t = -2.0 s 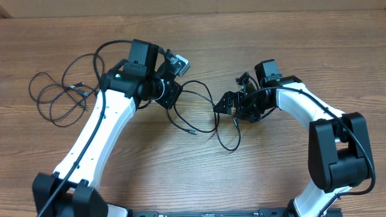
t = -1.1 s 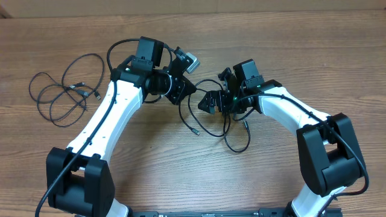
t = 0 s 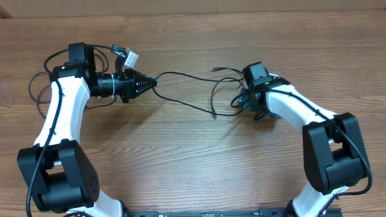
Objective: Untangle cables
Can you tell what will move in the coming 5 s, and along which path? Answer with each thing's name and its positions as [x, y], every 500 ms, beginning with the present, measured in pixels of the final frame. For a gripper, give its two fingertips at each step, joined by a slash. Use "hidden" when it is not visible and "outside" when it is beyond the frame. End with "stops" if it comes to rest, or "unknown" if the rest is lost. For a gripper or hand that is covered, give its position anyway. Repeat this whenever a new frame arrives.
black cable with silver plugs: [207, 93] [217, 93] [218, 93] [200, 104] [197, 104] [190, 102] [189, 101] [189, 101] [189, 101] [189, 101] [199, 83]
robot's left gripper: [155, 82]/[155, 82] [154, 82]/[155, 82] [154, 81]/[154, 81] [161, 80]/[164, 84] [162, 79]/[175, 88] [154, 79]/[170, 84] [152, 78]/[170, 83] [131, 83]/[157, 80] [106, 96]/[131, 83] stops
robot's right gripper: [248, 103]/[274, 110] [275, 102]/[299, 116] [285, 101]/[306, 118] [257, 100]/[277, 116] [221, 96]/[241, 109] [194, 107]/[216, 115] [223, 109]/[246, 122] [192, 111]/[216, 118] [153, 126]/[171, 123] [143, 140]/[167, 133] [166, 109]/[189, 108]

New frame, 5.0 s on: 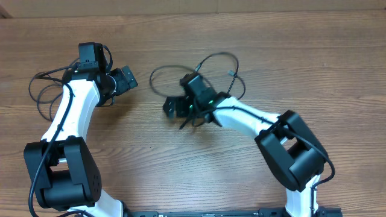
black cable with silver plugs: [199, 83] [201, 76] [200, 75] [197, 78] [194, 81] [187, 89] [183, 94] [184, 97] [186, 99] stops
robot's left gripper: [109, 96]/[133, 82] [111, 95]/[134, 81] [111, 94]/[134, 81] [111, 94]/[134, 81] [111, 94]/[134, 81] [111, 94]/[134, 80] [111, 94]/[134, 80] [111, 94]/[134, 81] [111, 96]/[135, 83] [146, 120]/[171, 113] [180, 129]/[192, 126]
robot's right gripper: [166, 109]/[189, 108] [168, 97]/[189, 98] [193, 76]/[217, 71] [200, 88]/[224, 83] [189, 100]/[210, 94] [175, 118]/[197, 107] [166, 133]/[176, 126] [168, 128]/[174, 124] [169, 117]/[193, 108] [227, 96]/[252, 99] [244, 89]/[268, 97]

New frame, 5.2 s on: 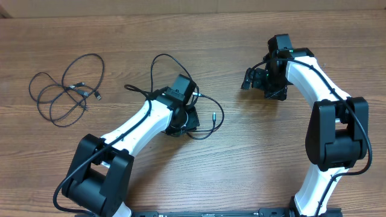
black cable with silver plugs: [186, 101] [186, 101] [186, 101] [186, 101] [187, 100] [188, 100] [198, 103] [202, 108] [204, 105] [197, 109] [196, 110]
robot's left gripper: [186, 129]/[192, 127] [180, 129]/[188, 124] [180, 131]/[181, 130] [174, 127]/[182, 122] [180, 134]/[190, 128] [180, 129]/[184, 126] [175, 128]/[186, 126] [183, 127]/[183, 127] [175, 101]/[175, 101] [171, 103]/[180, 106] [177, 121]/[193, 129]

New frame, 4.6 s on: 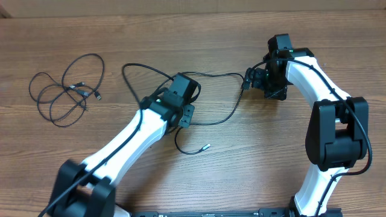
black cable with silver plugs: [196, 110] [196, 110] [189, 102] [173, 86] [163, 84] [159, 93] [158, 93] [157, 89] [149, 79] [140, 68] [94, 69]
robot's left gripper: [172, 109]/[183, 113] [177, 122]/[192, 130] [182, 129]/[182, 129] [153, 89]/[153, 89] [138, 103]/[138, 103] [120, 118]/[135, 117] [122, 118]/[140, 113] [137, 118]/[142, 117] [146, 122]/[146, 122] [127, 94]/[127, 94] [84, 78]/[84, 78]

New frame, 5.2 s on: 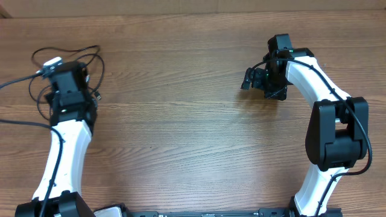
black cable with silver plugs: [65, 74] [62, 85] [60, 95] stops
robot's left gripper: [59, 89]/[60, 89] [45, 104]/[69, 89] [110, 121]/[134, 109] [139, 127]/[163, 121] [146, 125]/[170, 122] [146, 125]/[170, 122] [145, 125]/[170, 122] [140, 107]/[167, 106] [138, 103]/[166, 103] [136, 101]/[164, 101] [123, 108]/[155, 113]

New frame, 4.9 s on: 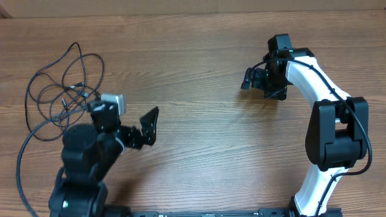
robot's left gripper: [123, 103]/[155, 108] [127, 132]/[157, 135] [128, 147]/[157, 152] [122, 130]/[154, 140] [120, 119]/[152, 130] [129, 125]/[158, 133] [125, 126]/[154, 132] [116, 126]/[147, 129] [110, 127]/[142, 128] stops

